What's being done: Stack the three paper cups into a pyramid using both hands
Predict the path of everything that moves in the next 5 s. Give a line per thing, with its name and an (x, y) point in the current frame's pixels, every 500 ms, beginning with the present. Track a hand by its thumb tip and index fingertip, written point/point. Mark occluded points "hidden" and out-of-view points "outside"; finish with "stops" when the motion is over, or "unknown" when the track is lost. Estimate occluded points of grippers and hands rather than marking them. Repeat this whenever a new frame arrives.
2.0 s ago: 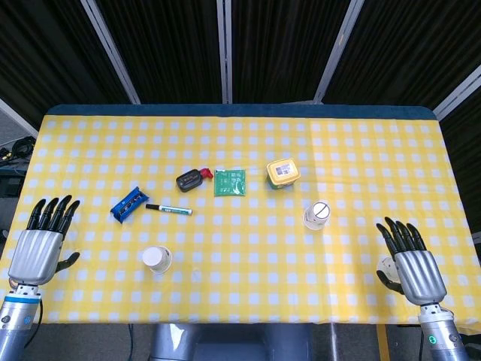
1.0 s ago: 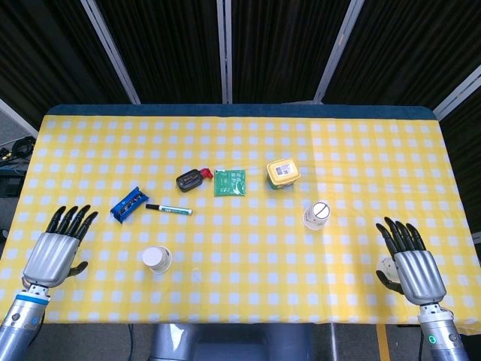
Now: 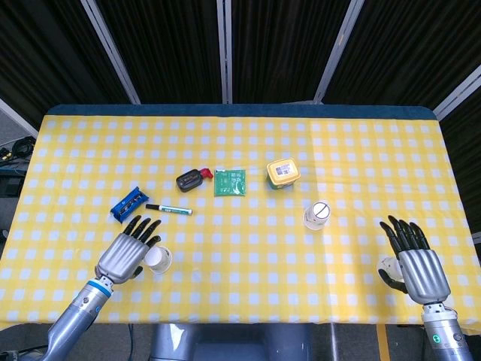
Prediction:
white paper cup: (157, 259) (159, 256) (183, 229) (223, 215) (241, 214) stops
left robot hand: (141, 268)/(159, 238) (150, 262)/(163, 237) (172, 235)/(187, 210) (215, 218)/(231, 194) (236, 216)/(253, 194) (223, 219)/(248, 185) (156, 220)/(169, 175) (102, 241)/(106, 192) (90, 251)/(93, 201) (92, 253)/(95, 203) (93, 253)/(97, 204)
right robot hand: (380, 270)/(380, 222) (380, 270)/(382, 222) (390, 264)/(395, 217) (405, 255)/(415, 209) (409, 254)/(420, 207) (408, 255)/(417, 208) (397, 259)/(404, 212) (397, 267)/(401, 219) (405, 287)/(407, 237) (395, 287)/(394, 247) (394, 281)/(392, 254)

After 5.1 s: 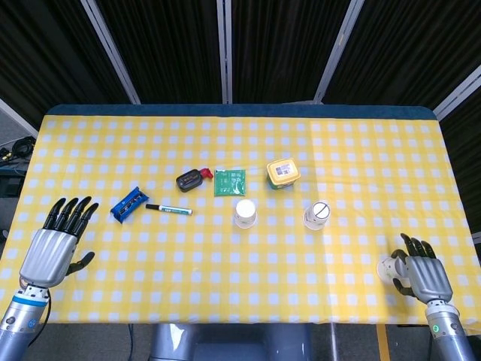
white paper cup: (395, 269) (385, 262) (350, 248) (307, 239) (286, 230) (280, 216) (273, 214) (270, 211) stops
left robot hand: (93, 253)/(98, 204) (91, 252)/(95, 202) (88, 249)/(90, 199) (84, 246)/(86, 195) (83, 243)/(82, 192) stops
right robot hand: (395, 279)/(392, 255) (388, 272)/(386, 251) (354, 258)/(351, 238) (312, 249)/(306, 229) (291, 238)/(283, 220) (284, 223)/(277, 204) (278, 221)/(270, 203) (273, 220)/(265, 200) (275, 223)/(265, 193) (297, 219)/(288, 182) (323, 224)/(317, 191)

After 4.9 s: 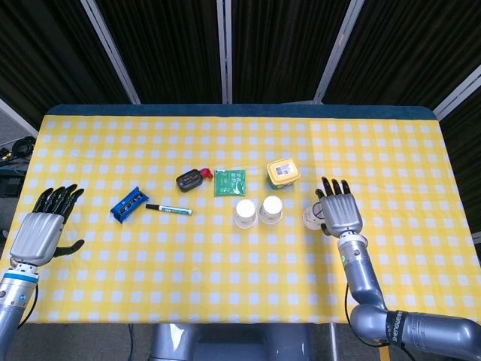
white paper cup with black line: (316, 216) (316, 216) (316, 217) (299, 201) (258, 198) (257, 201) (259, 203) stops
left robot hand: (83, 241)/(83, 190) (83, 241)/(84, 190) (83, 242)/(84, 190) (82, 241)/(81, 189) (82, 242)/(82, 190) (81, 242)/(80, 190) (80, 242)/(80, 190) (80, 242)/(79, 190) (78, 242)/(78, 190) (76, 246)/(74, 193) (71, 256)/(69, 205)
right robot hand: (322, 225)/(316, 191) (325, 222)/(321, 193) (324, 223)/(321, 199) (309, 209)/(305, 184) (271, 207)/(264, 180) (268, 210)/(259, 183) (269, 211)/(260, 183) (272, 212)/(262, 181) (280, 215)/(268, 176) (326, 232)/(319, 187) (377, 264)/(380, 217)

